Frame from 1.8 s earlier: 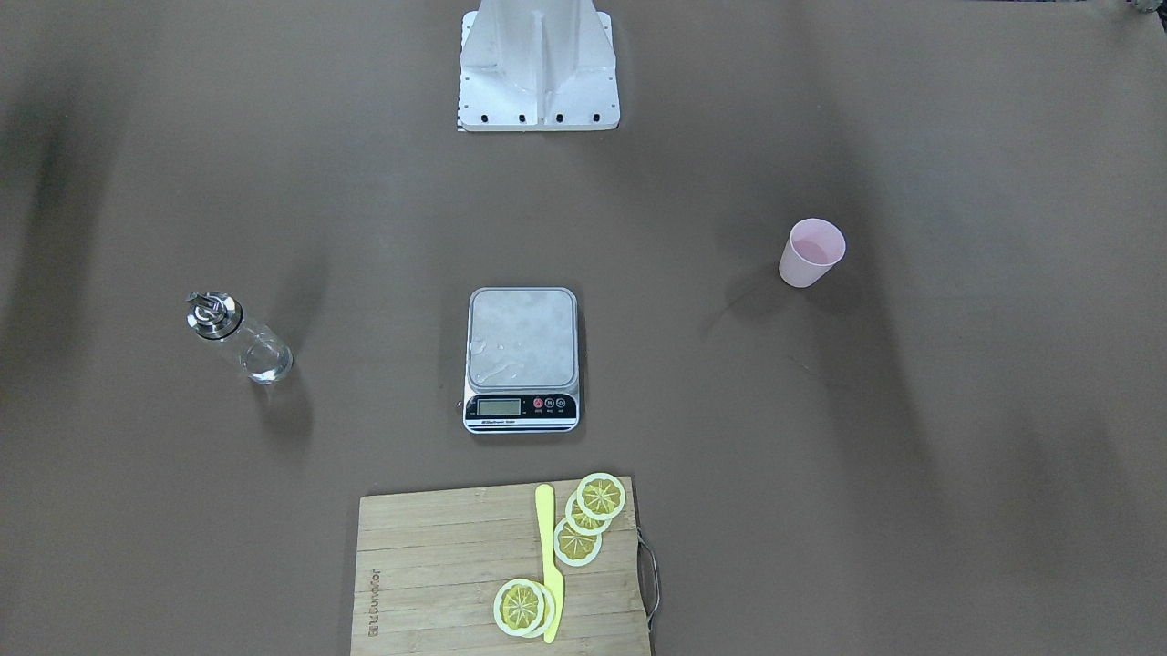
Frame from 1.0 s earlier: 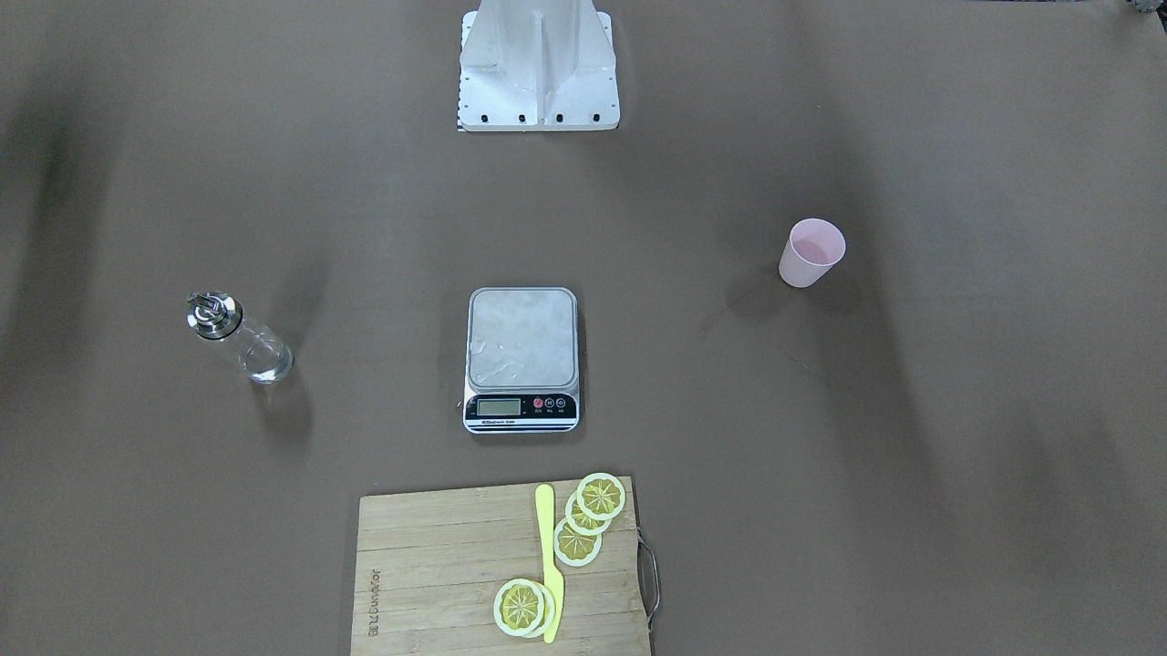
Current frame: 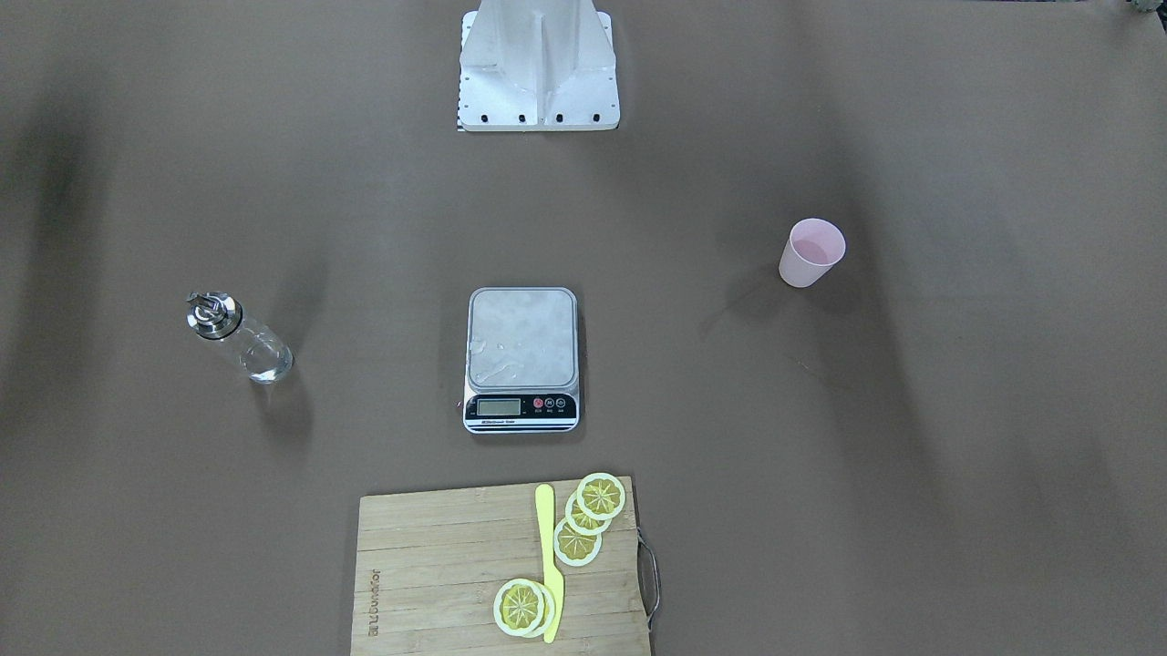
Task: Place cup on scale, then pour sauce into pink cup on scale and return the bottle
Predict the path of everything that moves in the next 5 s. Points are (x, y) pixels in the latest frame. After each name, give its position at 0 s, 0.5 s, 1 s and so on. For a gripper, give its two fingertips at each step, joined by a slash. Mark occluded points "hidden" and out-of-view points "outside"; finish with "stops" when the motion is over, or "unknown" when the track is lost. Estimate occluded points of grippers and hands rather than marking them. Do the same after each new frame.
robot's left gripper: outside outside outside (1160, 290)/(1083, 260) (1008, 294)/(939, 277) (918, 279)/(860, 262) (878, 269)/(830, 253) (855, 261)/(819, 247) (854, 256)/(831, 246) (845, 253)/(836, 249) (842, 254)/(841, 254)

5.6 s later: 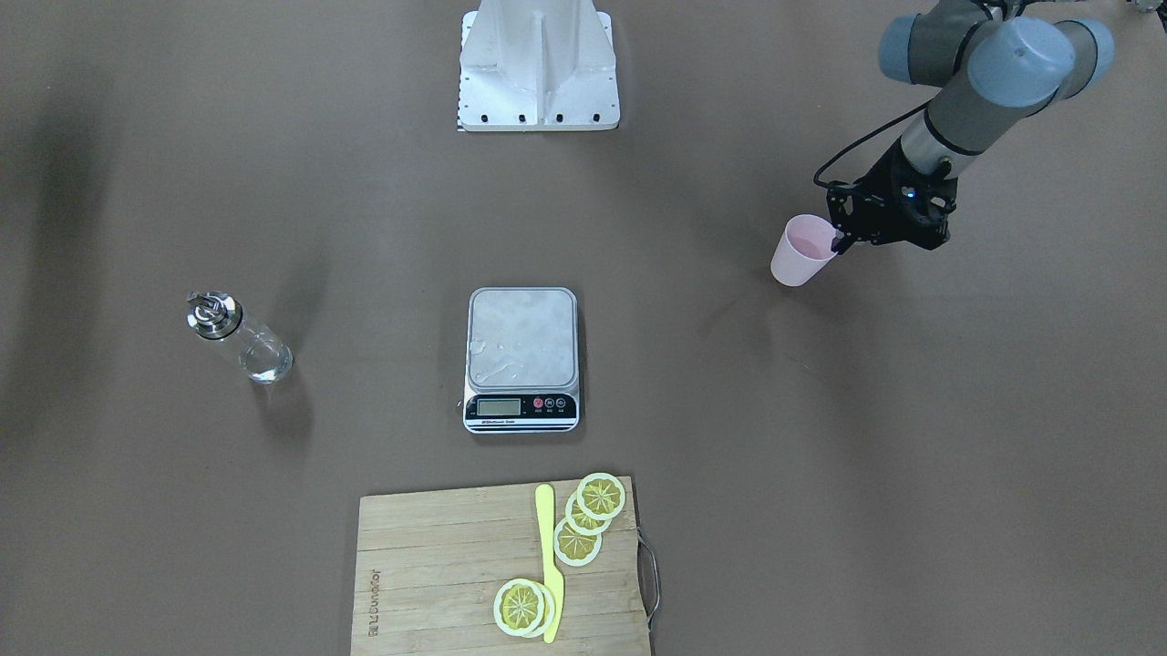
pink plastic cup: (804, 250) (760, 260) (705, 272) (649, 286) (598, 303) (547, 320) (522, 329) (520, 332) (518, 335) (516, 330) (514, 323)
robot's left gripper: (836, 252)/(835, 251) (803, 259)/(802, 259) (739, 265)/(738, 264) (671, 278)/(669, 278) (596, 290)/(595, 290) (563, 304)/(561, 304) (558, 329)/(557, 329) (553, 331)/(551, 331) (552, 328)/(550, 328) (548, 318)/(546, 318) (546, 314)/(545, 314)

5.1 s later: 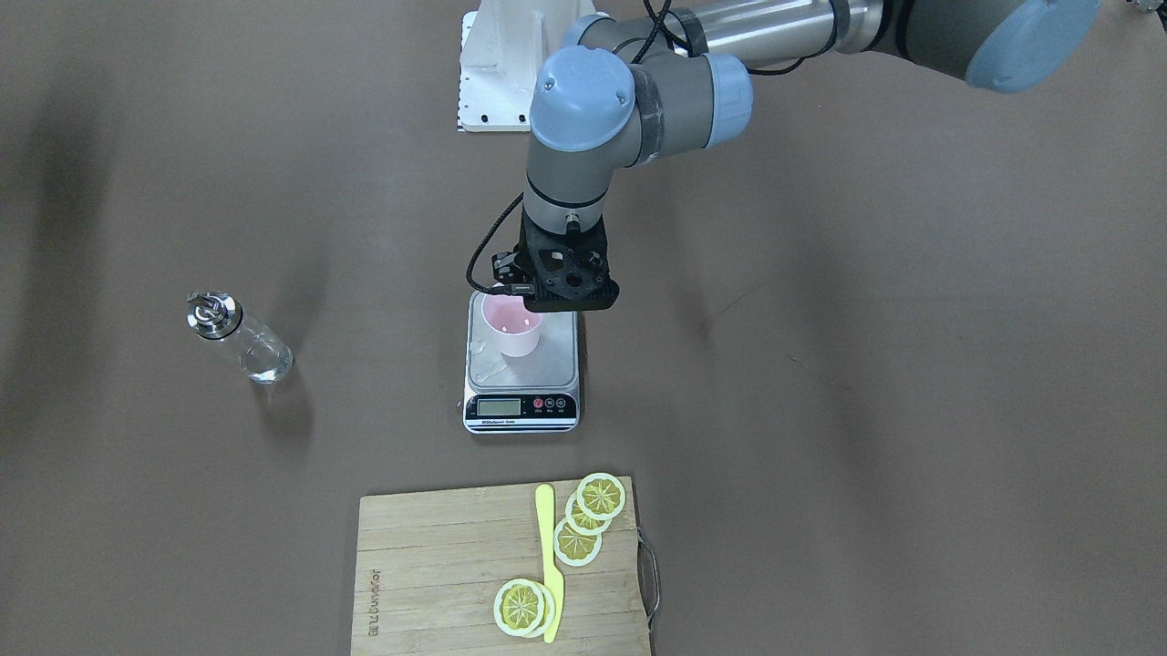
robot's left gripper: (546, 313)/(545, 313) (545, 313)/(542, 313) (563, 308)/(519, 310) (591, 285)/(518, 283) (738, 281)/(657, 275) (1026, 313)/(935, 296) outside outside outside stops
robot's right gripper: outside outside outside outside outside outside outside (57, 226)/outside (140, 231)/(70, 277) (146, 269)/(86, 322) (178, 310)/(128, 366)

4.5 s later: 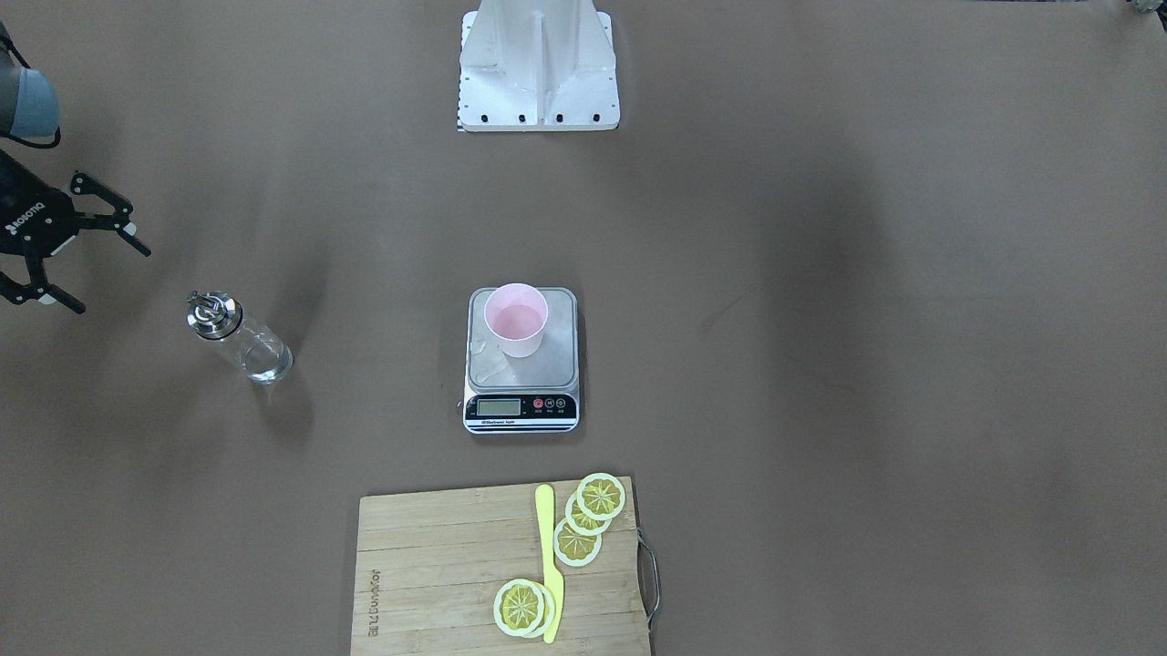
robot's right gripper: (146, 271)/(86, 324) (179, 310)/(129, 366) (214, 305)/(171, 363) (235, 312)/(194, 370) (246, 316)/(204, 374) (264, 317)/(223, 374) (271, 318)/(231, 375) (272, 329)/(244, 369) (277, 329)/(248, 370) (267, 345)/(236, 387) (268, 346)/(233, 389)

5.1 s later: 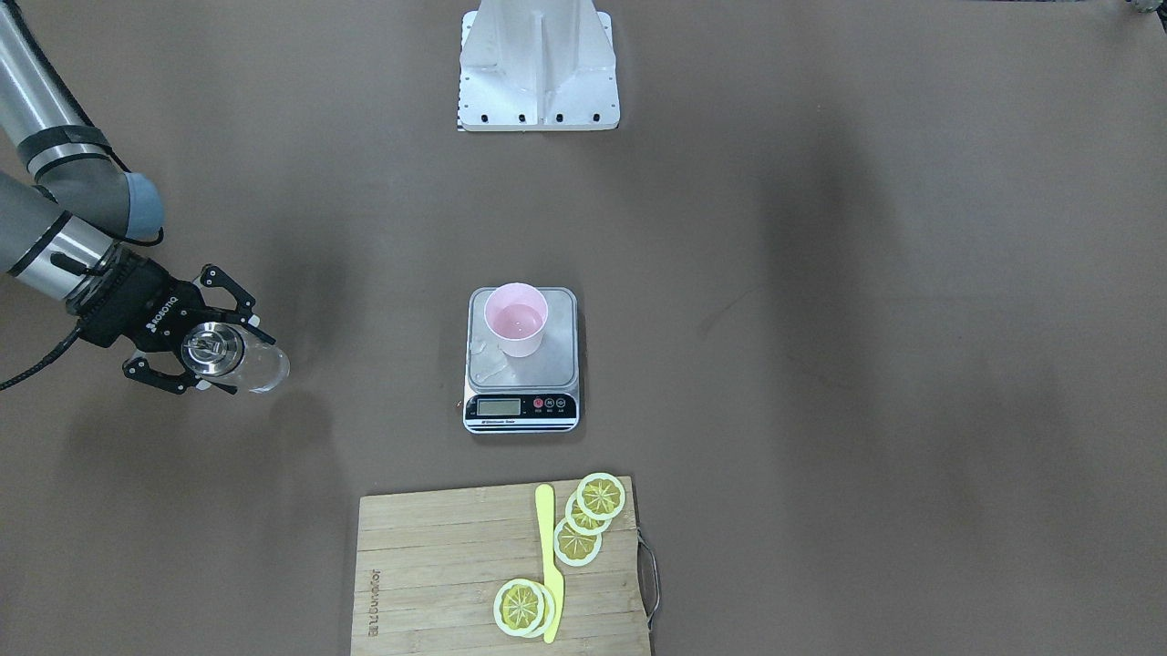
clear glass bottle with metal spout: (239, 359) (248, 362) (267, 358) (306, 341) (335, 325) (350, 311) (357, 296) (353, 281) (354, 268) (366, 264) (371, 261)
robot's right gripper: (268, 346)/(233, 388) (277, 350)/(239, 391) (293, 355)/(253, 392) (321, 335)/(283, 368) (337, 323)/(301, 353) (345, 309)/(313, 336) (346, 294)/(317, 319) (340, 280)/(312, 304) (331, 257)/(303, 280) (341, 252)/(317, 275) (364, 261)/(342, 285)

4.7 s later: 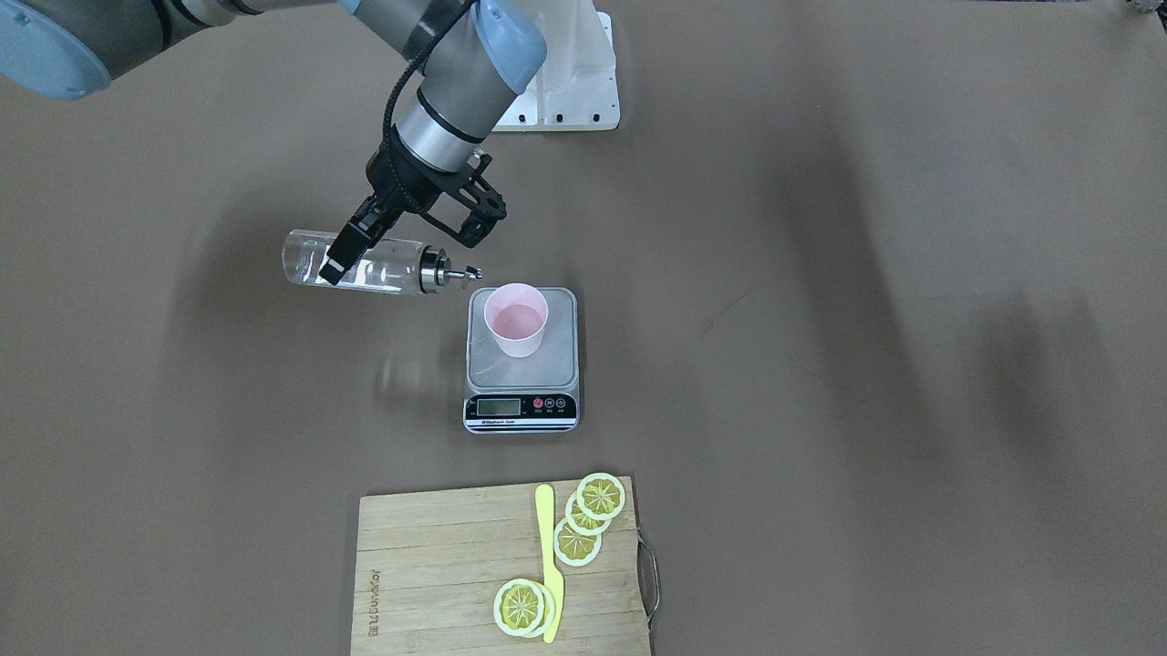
clear glass bottle with metal spout: (370, 262) (371, 260) (371, 258) (371, 256) (369, 253) (370, 251) (375, 253) (387, 260) (379, 259) (359, 270) (331, 291)
robot's right gripper: (349, 256)/(326, 279) (362, 259)/(340, 283) (359, 251)/(339, 276) (344, 245)/(325, 269) (342, 240)/(324, 264) (343, 240)/(325, 263) (347, 240)/(328, 264) (362, 250)/(343, 273) (356, 253)/(334, 275) (349, 266)/(320, 288) (322, 297)/(287, 324)

